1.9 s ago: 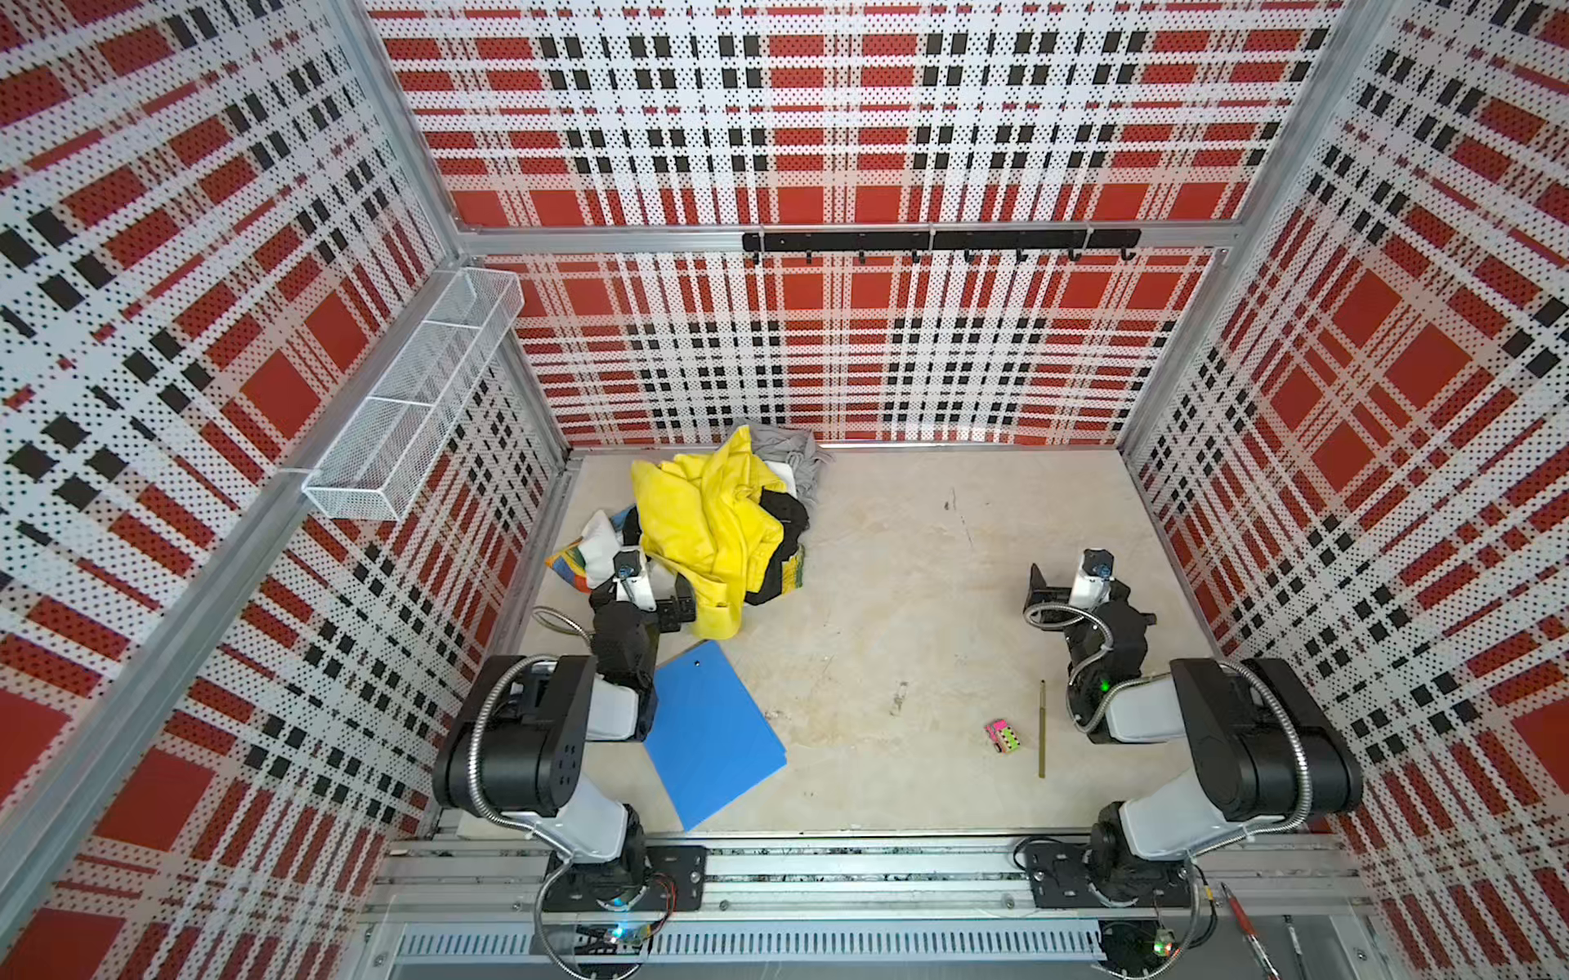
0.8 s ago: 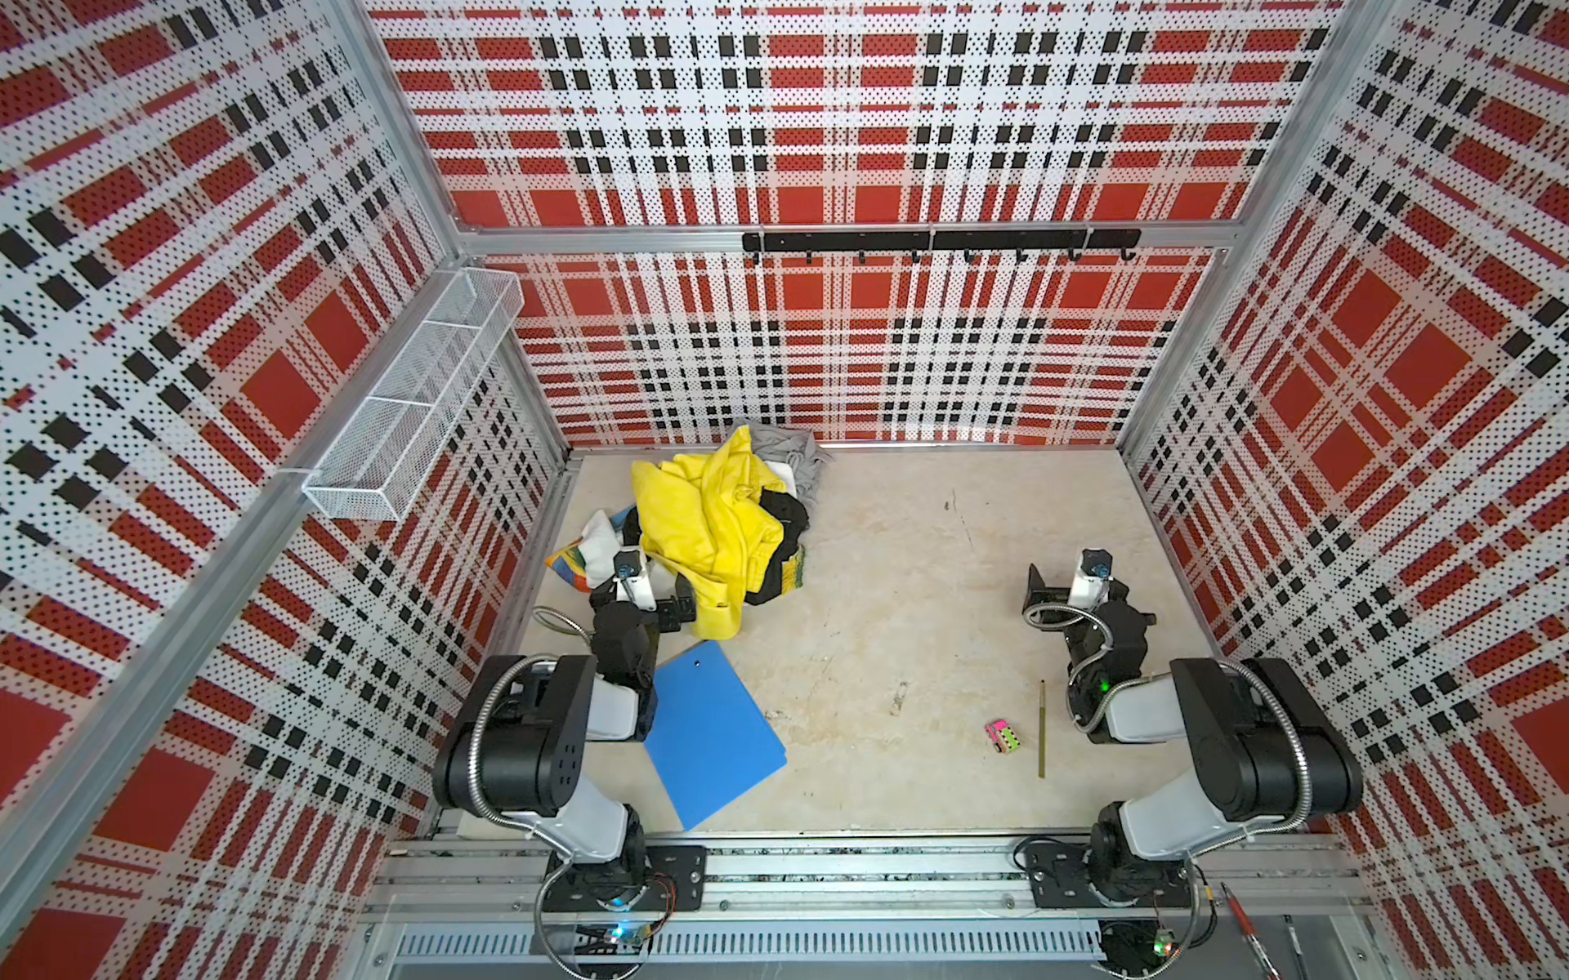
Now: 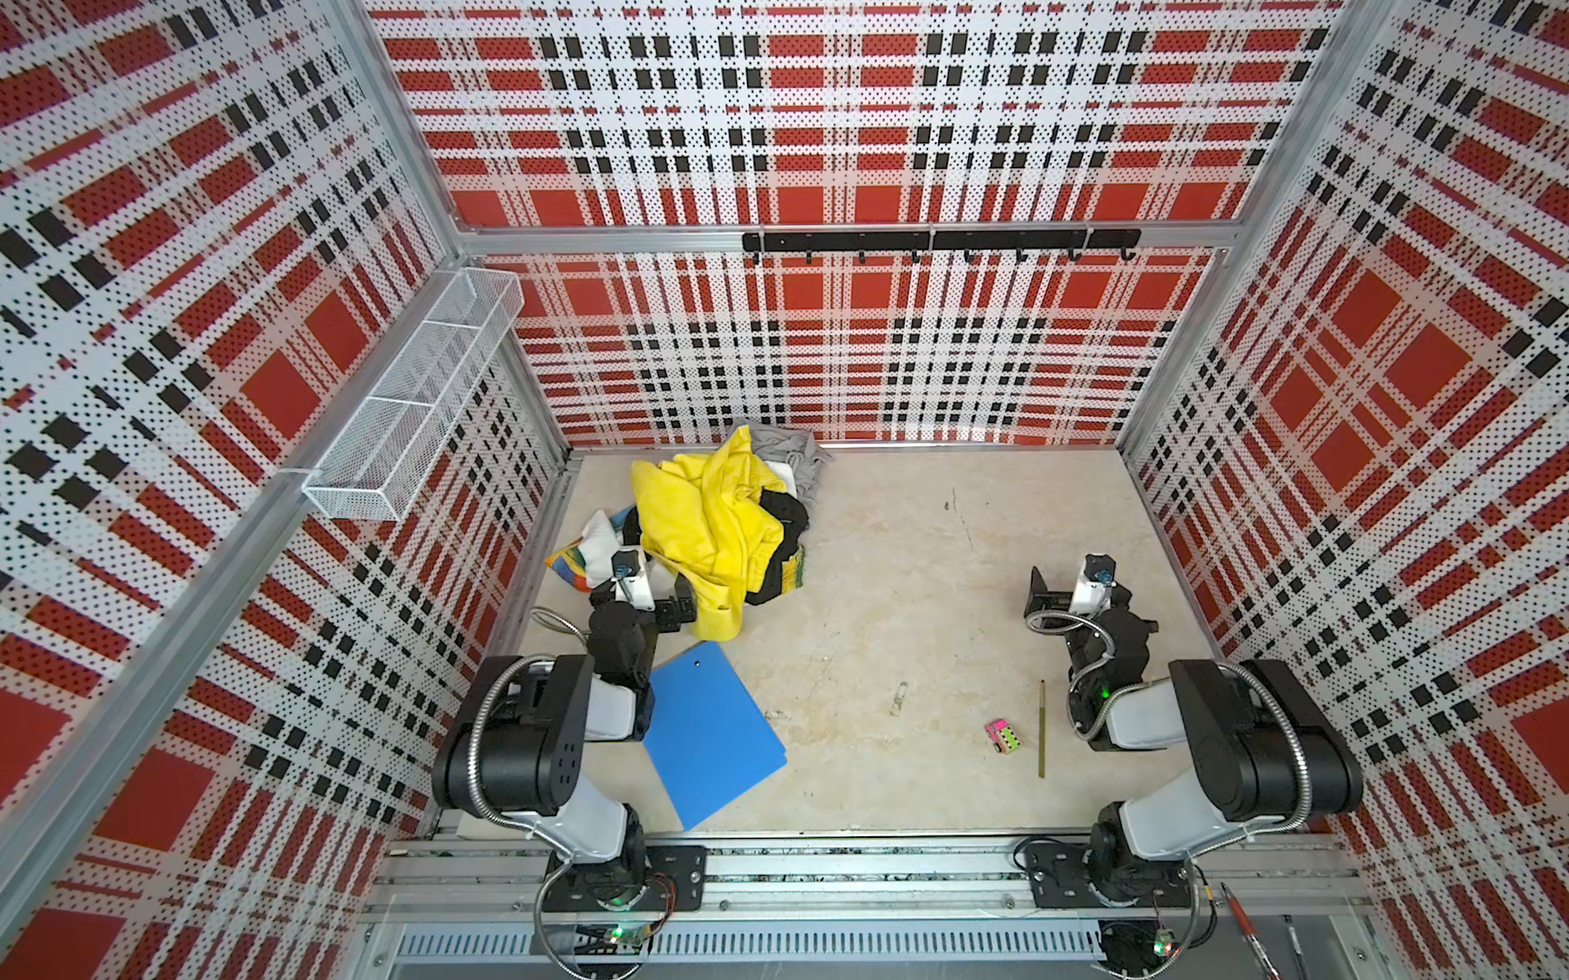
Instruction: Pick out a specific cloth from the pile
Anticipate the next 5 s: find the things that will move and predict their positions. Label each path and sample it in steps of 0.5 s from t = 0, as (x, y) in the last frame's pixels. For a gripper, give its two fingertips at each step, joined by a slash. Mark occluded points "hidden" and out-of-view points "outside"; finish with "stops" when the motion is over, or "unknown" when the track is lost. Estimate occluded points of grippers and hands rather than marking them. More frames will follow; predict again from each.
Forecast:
left gripper: (603, 578)/(682, 576) (603, 573)/(682, 571) (613, 562)/(676, 571) (622, 551)/(670, 571) (611, 550)/(647, 577) (599, 562)/(624, 583) (596, 563)/(618, 583) (597, 554)/(619, 577) (597, 540)/(619, 563) (593, 514)/(612, 534) (589, 491)/(607, 511)
right gripper: (1035, 568)/(1118, 581) (1047, 561)/(1130, 576) (1026, 541)/(1100, 552) (1005, 521)/(1070, 529) (991, 518)/(1050, 523) (951, 543)/(1010, 537) (945, 547)/(1006, 539) (951, 545)/(1013, 539) (957, 544)/(1018, 539) (957, 547)/(1018, 542) (946, 555)/(1006, 551)

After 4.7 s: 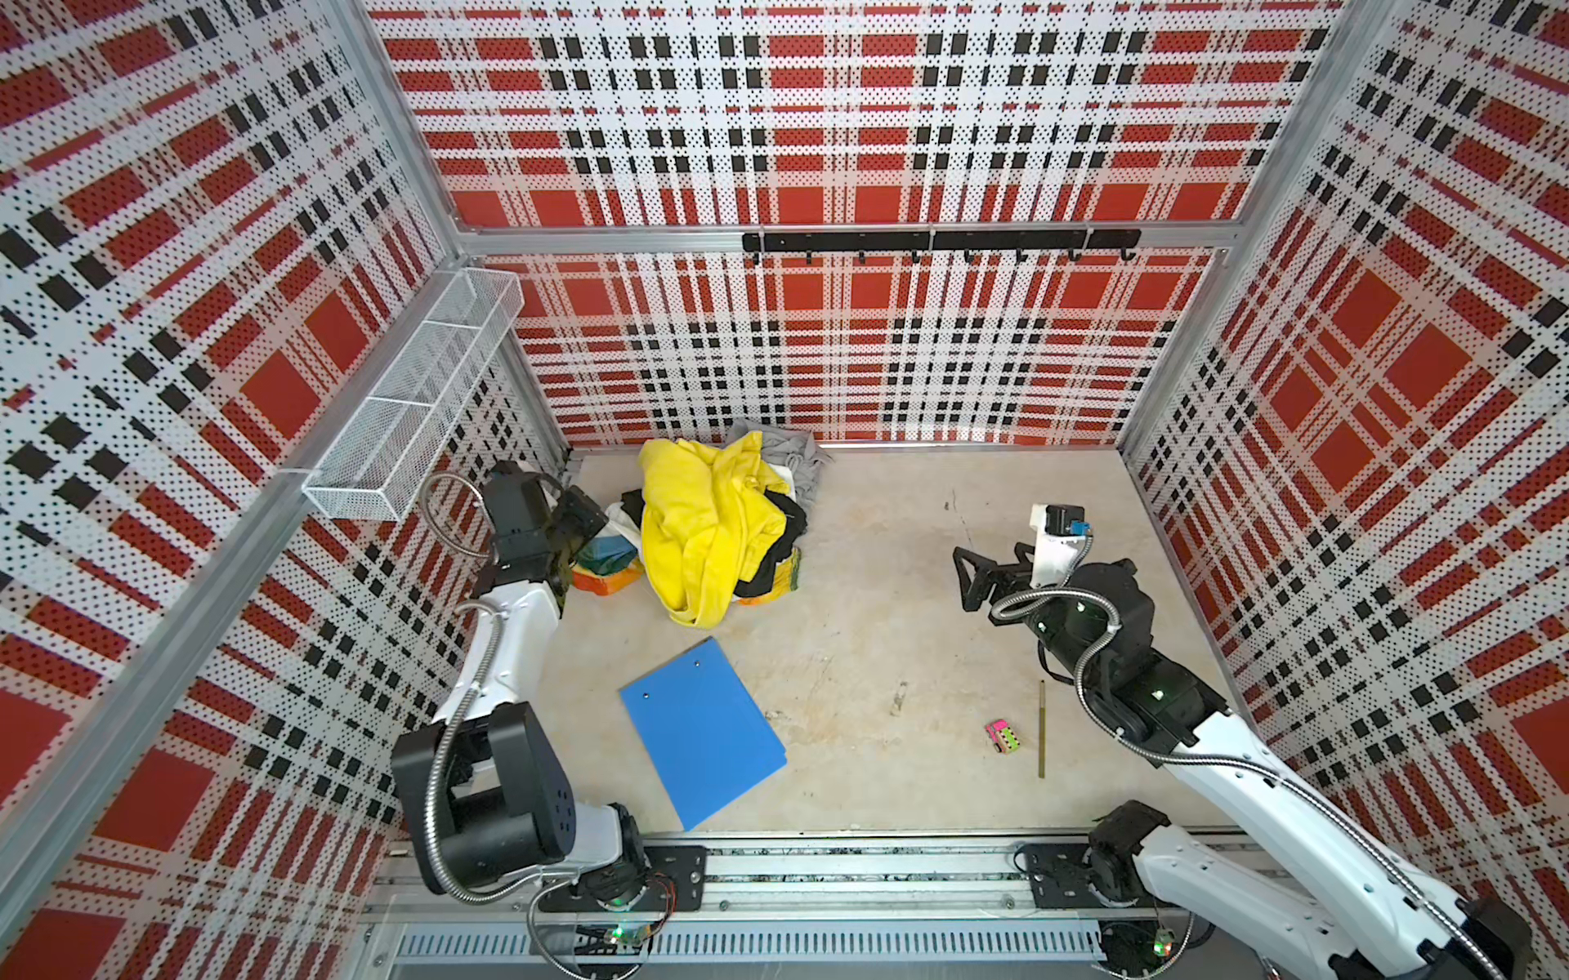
rainbow striped cloth: (667, 561) (664, 560) (662, 559) (664, 559) (679, 549) (681, 551) (689, 548) (690, 546) (653, 552) (623, 552) (620, 549)
yellow cloth: (706, 522) (702, 516) (699, 510) (679, 534) (721, 522) (719, 522) (723, 516) (720, 508) (698, 486) (716, 472) (739, 493)
white cloth: (684, 514) (678, 510) (672, 505) (686, 517) (716, 507) (706, 509) (716, 505) (721, 500) (687, 492) (666, 481) (663, 488)
black cloth: (745, 537) (738, 537) (731, 537) (733, 549) (767, 537) (771, 532) (775, 529) (771, 527) (737, 528) (709, 534) (701, 544)
left gripper: (591, 500)/(608, 519) (588, 485)/(606, 505) (586, 470)/(603, 490) (630, 495)/(647, 514) (684, 495)/(701, 512) (623, 485)/(650, 516) (645, 494)/(669, 521) (670, 497)/(689, 518) (664, 448)/(680, 469) (710, 424)/(723, 444) (740, 440)/(756, 465)
right gripper: (956, 549)/(1017, 544) (939, 560)/(999, 555) (922, 571)/(981, 566) (919, 573)/(978, 568) (912, 578)/(971, 573) (906, 580)/(965, 575) (903, 583)/(962, 578) (903, 585)/(962, 580) (909, 583)/(968, 579) stops

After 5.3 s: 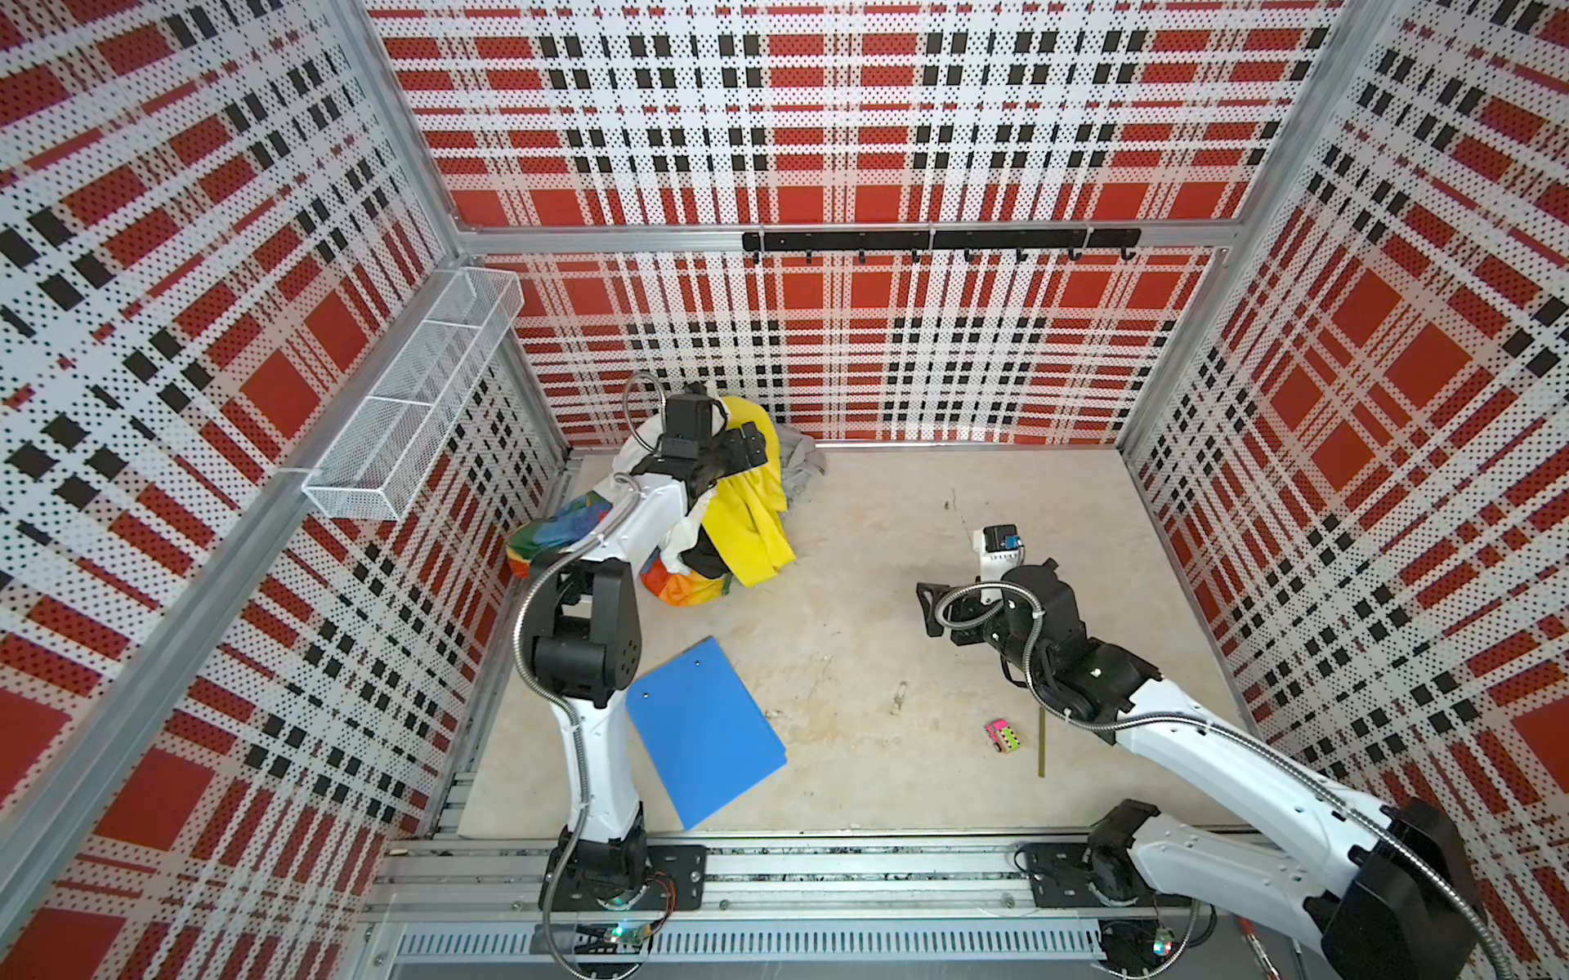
white cloth: (662, 492) (655, 510) (650, 527) (672, 505) (695, 484) (705, 473) stops
black cloth: (701, 544) (696, 541) (694, 537) (711, 527) (729, 518) (734, 518) (732, 524) stops
left gripper: (750, 424)/(767, 458) (647, 446)/(669, 483) (642, 502)/(662, 527) (690, 481)/(708, 504) (738, 459)/(754, 482) (737, 464)/(752, 487) (704, 485)/(717, 511) (670, 506)/(683, 534) (655, 514)/(667, 544) stops

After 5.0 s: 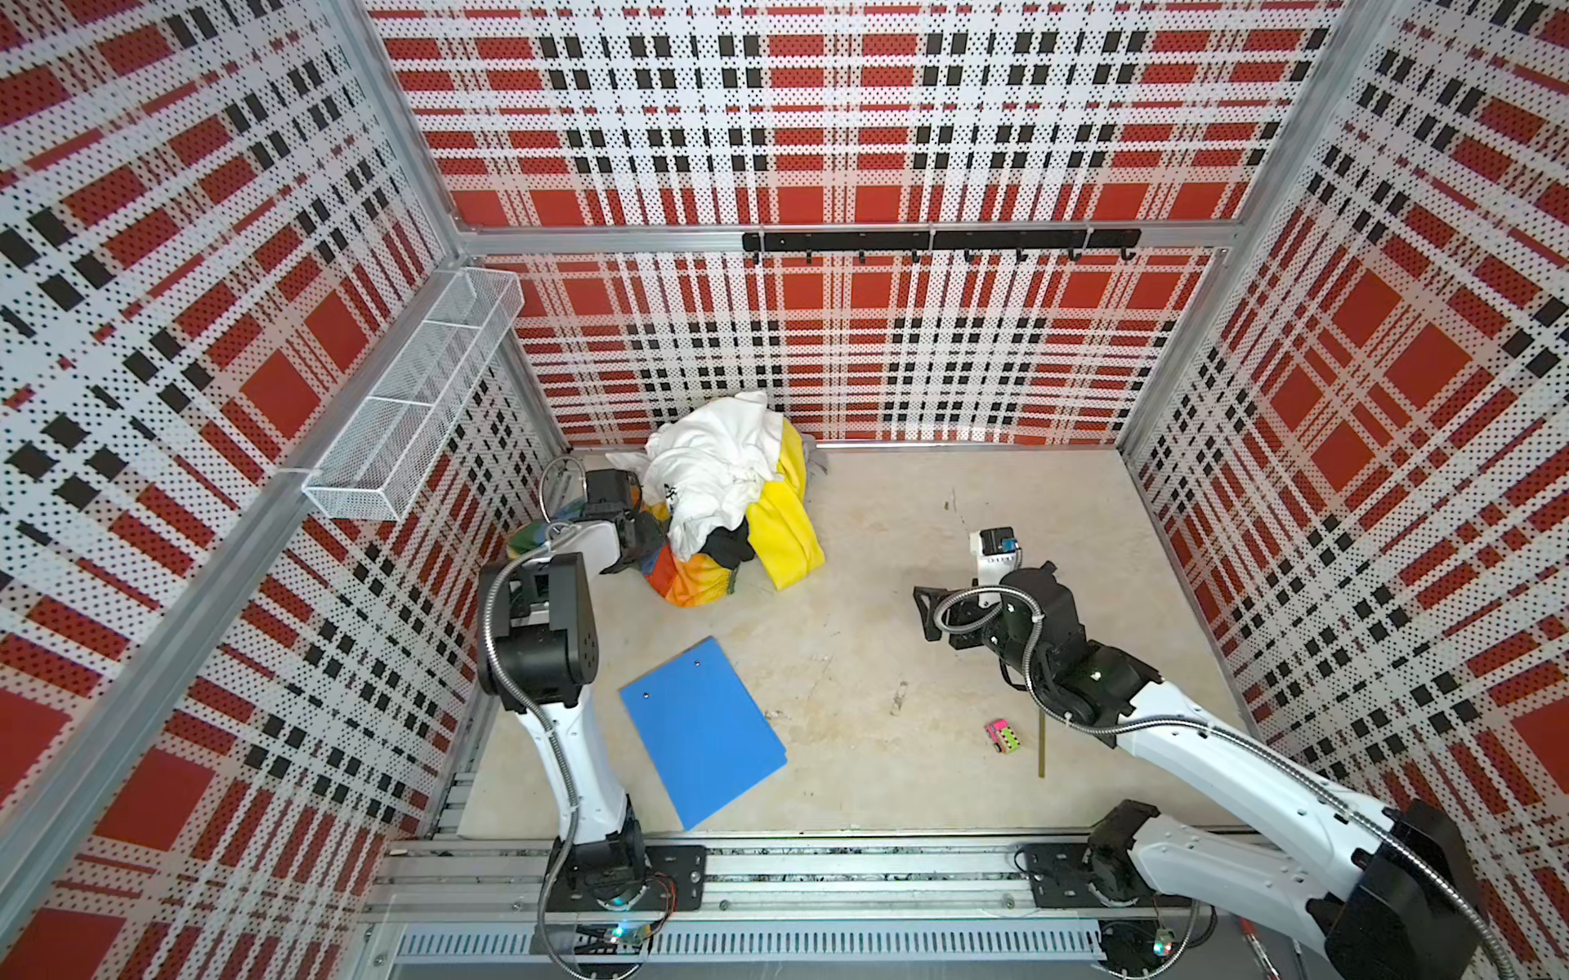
rainbow striped cloth: (618, 544) (620, 543) (622, 542) (623, 541) (618, 539) (618, 527) (605, 534) (603, 502) (613, 441) (623, 380) (706, 364)
white cloth: (711, 463) (711, 463) (711, 463) (711, 463) (711, 463) (711, 468) (709, 497) stops
black cloth: (728, 532) (728, 532) (728, 532) (728, 532) (728, 532) (718, 539) (726, 568) stops
left gripper: (655, 519)/(664, 539) (652, 521)/(665, 546) (650, 522)/(667, 552) (662, 532)/(677, 566) (652, 529)/(659, 541) (608, 490)/(618, 502) (588, 418)/(598, 431) (581, 335)/(591, 346) (557, 219)/(569, 224) (532, 103)/(547, 103) (661, 80)/(674, 80)
right gripper: (912, 588)/(971, 583) (913, 588)/(972, 583) (914, 588)/(973, 583) (914, 588)/(973, 583) (914, 588)/(973, 583) (914, 588)/(973, 583) (914, 588)/(973, 583) (915, 588)/(974, 583) (918, 587)/(977, 580) (922, 586)/(981, 578) (948, 576)/(1007, 575)

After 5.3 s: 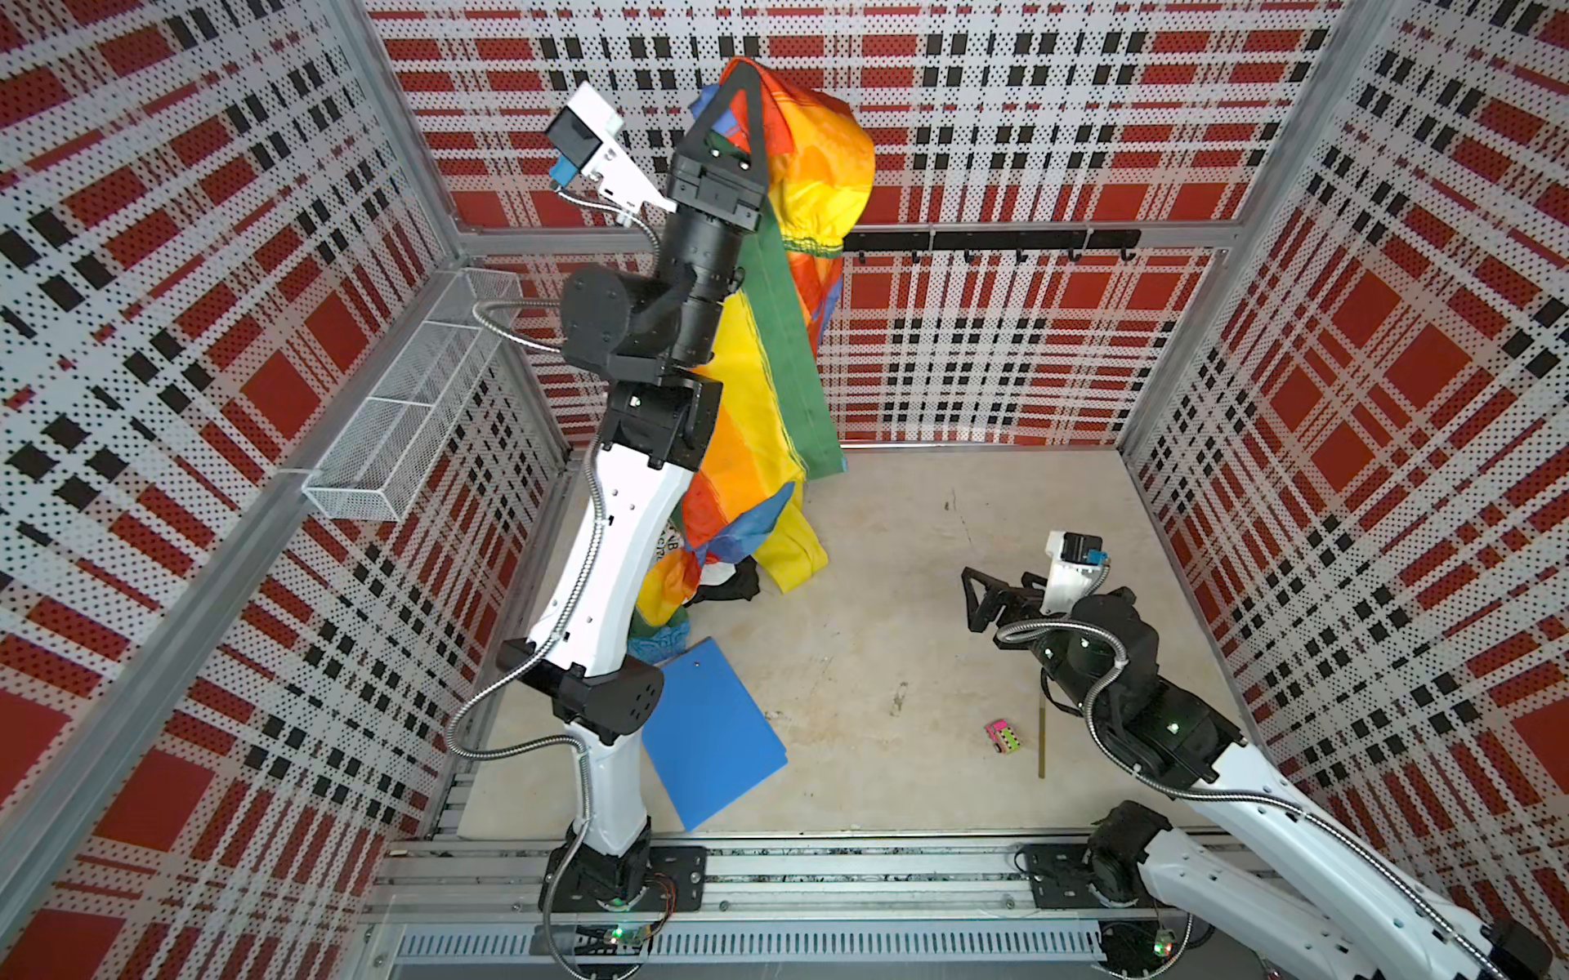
rainbow striped cloth: (755, 355) (806, 386) (857, 416) (897, 443) (893, 456) (936, 430) (991, 395) (1030, 384) (1010, 467) (989, 550) (982, 582)
left gripper: (738, 66)/(750, 66) (799, 125)/(811, 127) (861, 183)/(873, 189) (905, 233)/(917, 240) (882, 247)/(894, 254) (846, 340)/(869, 351) (806, 452)/(842, 469) (773, 543)/(819, 564) (762, 548)/(809, 566) (752, 554)/(798, 568) (748, 558)/(794, 570)
right gripper: (964, 571)/(1022, 573) (952, 532)/(1004, 525) (941, 494)/(986, 477) (931, 460)/(969, 440) (930, 446)/(958, 445) (974, 388)/(995, 386) (1029, 320)/(1044, 310) (1069, 283)/(1079, 269) (1048, 377)/(1058, 364) (1026, 470)/(1036, 459) (1016, 538)/(1026, 527)

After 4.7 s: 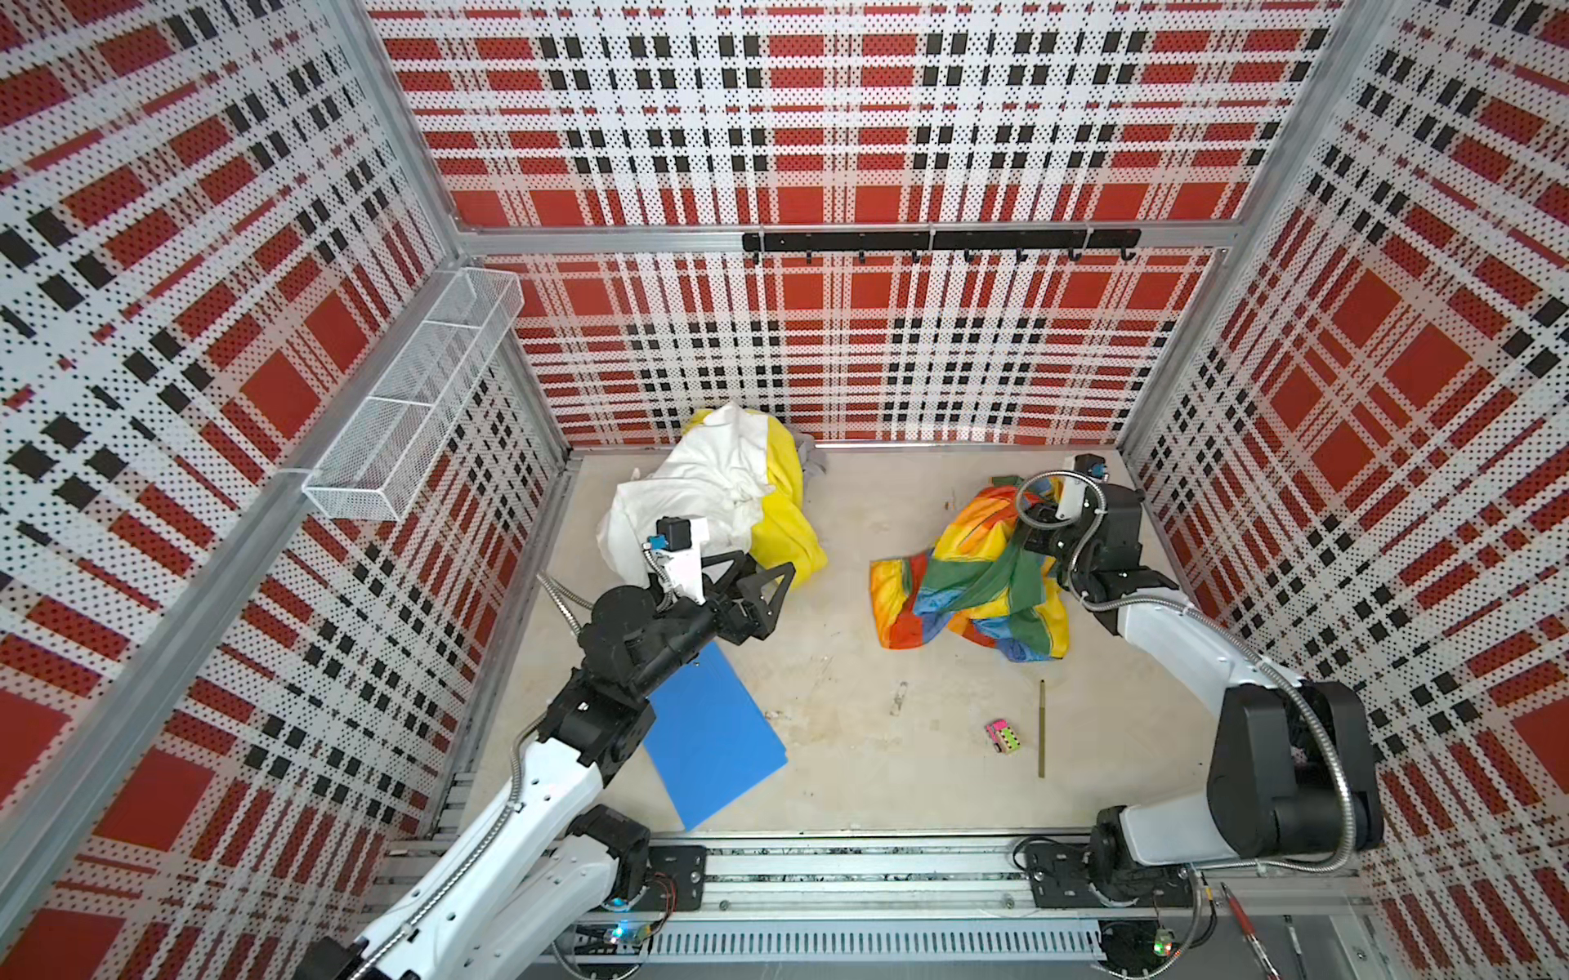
rainbow striped cloth: (981, 583) (983, 581) (983, 579) (985, 578) (987, 572) (974, 545) (987, 527) (1008, 511) (1003, 517) (961, 559) (959, 563)
right gripper: (1017, 507)/(1027, 497) (1015, 559)/(1025, 546) (1003, 542)/(1011, 528) (989, 558)/(998, 541) (987, 579)/(997, 567) (972, 522)/(980, 512) (1002, 487)/(1010, 477) (1044, 461)/(1053, 451) (1032, 465)/(1042, 456) (990, 549)/(1000, 537) (993, 568)/(1005, 544)

